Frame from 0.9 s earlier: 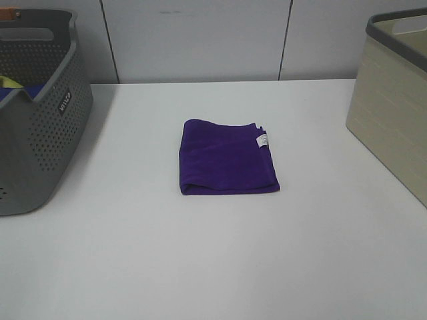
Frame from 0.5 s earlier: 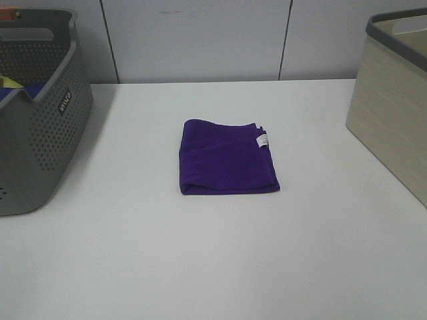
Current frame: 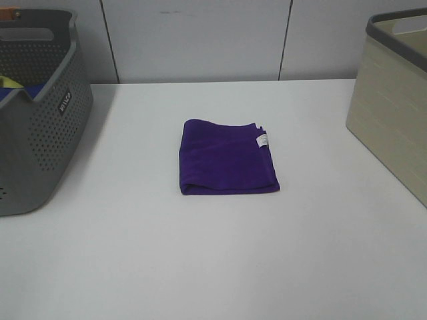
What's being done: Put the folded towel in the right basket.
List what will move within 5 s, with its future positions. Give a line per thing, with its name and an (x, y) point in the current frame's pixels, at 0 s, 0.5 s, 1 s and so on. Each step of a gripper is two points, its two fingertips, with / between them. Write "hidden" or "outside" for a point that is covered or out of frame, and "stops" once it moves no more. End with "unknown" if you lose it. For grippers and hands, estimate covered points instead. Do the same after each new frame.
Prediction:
folded purple towel: (227, 159) (227, 159) (227, 159) (227, 159) (227, 159) (227, 159) (227, 159) (227, 159) (227, 159) (227, 159) (209, 160)
black robot gripper: outside outside outside outside outside outside outside (356, 97)/(383, 118) (262, 110)/(310, 132) (246, 127)/(288, 148) (223, 141)/(260, 154)

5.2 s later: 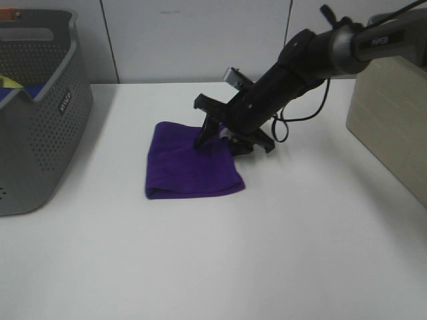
folded purple towel: (191, 162) (175, 159) (242, 90) (417, 3) hidden hidden hidden hidden hidden hidden hidden
black robot gripper: (197, 147)/(230, 152) (197, 155)/(204, 151) (231, 65)/(237, 63) outside outside outside (416, 9)/(426, 13) outside outside outside outside

